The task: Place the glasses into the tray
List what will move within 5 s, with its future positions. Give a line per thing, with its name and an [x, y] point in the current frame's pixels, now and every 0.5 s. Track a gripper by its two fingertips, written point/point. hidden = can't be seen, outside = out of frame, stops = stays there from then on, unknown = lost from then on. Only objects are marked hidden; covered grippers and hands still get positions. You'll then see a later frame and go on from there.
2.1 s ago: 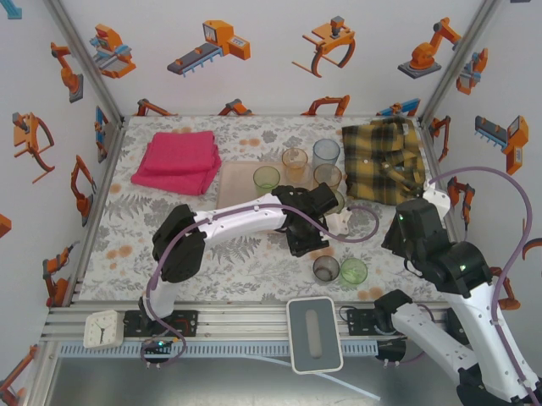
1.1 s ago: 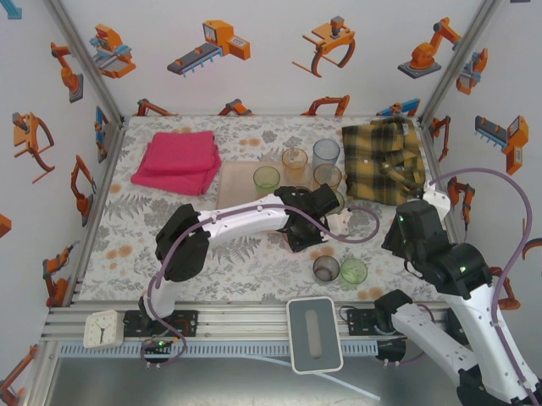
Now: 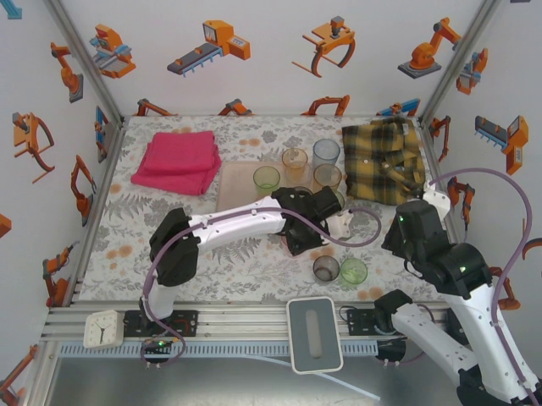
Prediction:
small pink glass: [294, 240] hidden hidden hidden hidden hidden hidden [246, 149] [249, 150] [254, 152] [257, 154]
robot's left gripper: [298, 252]/[298, 252] [294, 251]/[294, 252] [279, 253]/[279, 253] [257, 243]/[258, 243] [240, 220]/[240, 220] [234, 180]/[235, 180] [244, 151]/[244, 151] [253, 152]/[254, 152] [259, 157]/[259, 157] [263, 159]/[264, 159] [267, 164]/[268, 164]

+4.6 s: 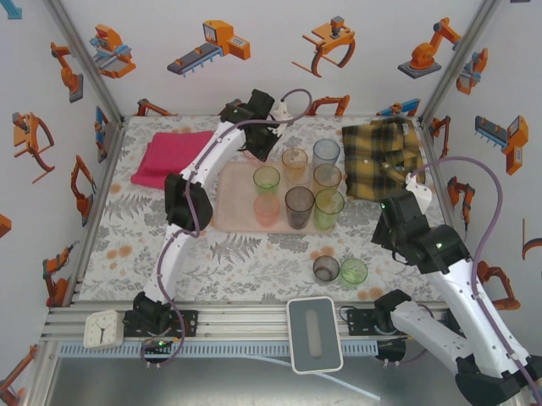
small pink glass: [255, 152] [258, 154] [260, 155] [262, 156] [263, 157] [264, 158] stops
robot's left gripper: [265, 160]/[265, 160] [268, 164]/[268, 164] [270, 165]/[271, 166] [271, 166]/[271, 166] [272, 167]/[273, 167] [272, 167]/[273, 167] [272, 167]/[273, 168] [272, 168]/[272, 168] stops

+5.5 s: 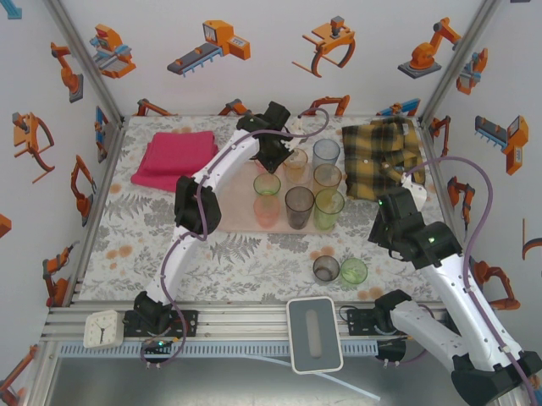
robot's left gripper: [271, 170]/[273, 172] [268, 168]/[271, 172] [266, 165]/[270, 171] [261, 151]/[266, 159] [250, 154]/[261, 171] [288, 209]/[295, 229] [312, 236]/[319, 255] [320, 248]/[326, 266] [310, 245]/[316, 262] [314, 246]/[320, 260] [314, 252]/[320, 264]
robot's right gripper: [378, 236]/[389, 240] [377, 234]/[389, 238] [376, 234]/[387, 237] [376, 233]/[387, 237] [369, 226]/[381, 230] [372, 239]/[384, 244] [390, 249]/[402, 255] [403, 252]/[415, 258] stops

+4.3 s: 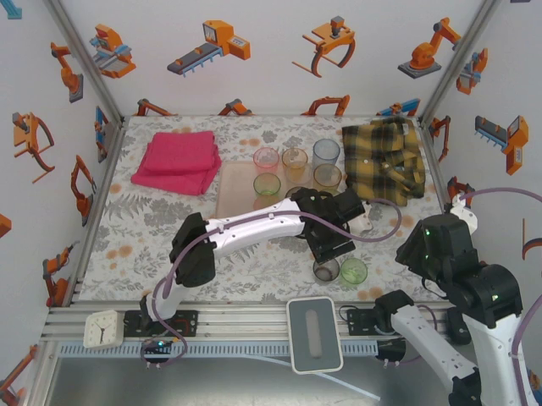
small grey glass: [326, 270] [326, 270] [326, 270] [325, 270] [322, 271] [320, 271] [316, 267] [305, 253] [281, 230] [234, 206] [232, 201]
robot's left gripper: [315, 245]/[321, 260] [314, 248]/[319, 261] [314, 256]/[318, 265] [314, 259]/[317, 266] [314, 261]/[315, 264] [314, 261]/[314, 261] [311, 257]/[311, 258] [303, 246]/[303, 247] [274, 218]/[275, 218] [225, 198]/[225, 198] [223, 194]/[223, 195]
robot's right gripper: [402, 252]/[415, 259] [401, 254]/[414, 260] [400, 253]/[413, 259] [400, 254]/[412, 260] [400, 253]/[412, 260] [400, 253]/[412, 259] [399, 254]/[412, 260] [399, 254]/[412, 260] [396, 249]/[409, 255] [388, 238]/[401, 243] [384, 233]/[397, 238]

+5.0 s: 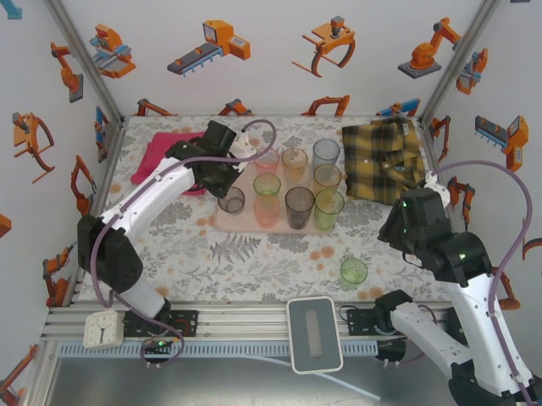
small grey glass: [232, 201] [235, 208] [237, 212] stops
robot's left gripper: [223, 194]/[223, 194] [228, 200]/[228, 200] [228, 206]/[228, 206] [227, 207]/[227, 207] [225, 206]/[227, 208] [220, 204]/[228, 210] [216, 186]/[228, 196] [226, 161]/[241, 177] [295, 190]/[303, 211] [340, 221]/[345, 241] [346, 243]/[349, 261]
robot's right gripper: [384, 233]/[397, 238] [384, 235]/[396, 241] [383, 235]/[396, 241] [383, 235]/[395, 240] [381, 234]/[393, 240] [380, 233]/[392, 238] [378, 231]/[390, 236] [377, 227]/[389, 232] [399, 217]/[412, 223] [422, 227]/[435, 234] [422, 232]/[435, 239]

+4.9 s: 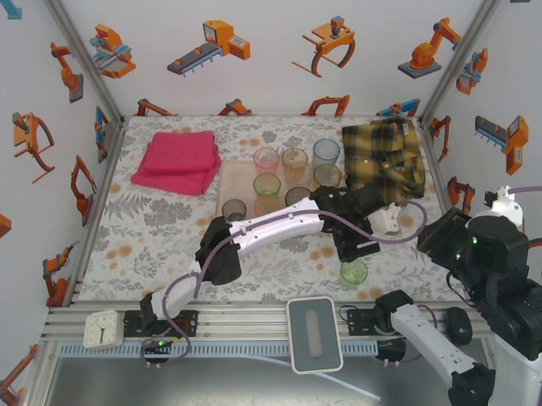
small green glass: [353, 271] [353, 271] [352, 271] [350, 271] [348, 271] [344, 270] [338, 263] [329, 246] [311, 222] [244, 167] [229, 174]
robot's left gripper: [346, 241]/[349, 259] [348, 251]/[351, 268] [347, 254]/[349, 266] [346, 259]/[347, 265] [346, 262]/[346, 263] [339, 264]/[339, 264] [337, 260]/[337, 260] [333, 245]/[333, 245] [306, 210]/[306, 211] [235, 160]/[236, 161] [220, 168]/[220, 168]
robot's right gripper: [422, 231]/[435, 238] [424, 236]/[438, 243] [425, 241]/[439, 248] [425, 243]/[439, 250] [425, 244]/[439, 250] [427, 242]/[441, 249] [441, 236]/[455, 244] [448, 239]/[463, 247] [447, 239]/[462, 247] [416, 219]/[431, 226] [392, 220]/[406, 226]

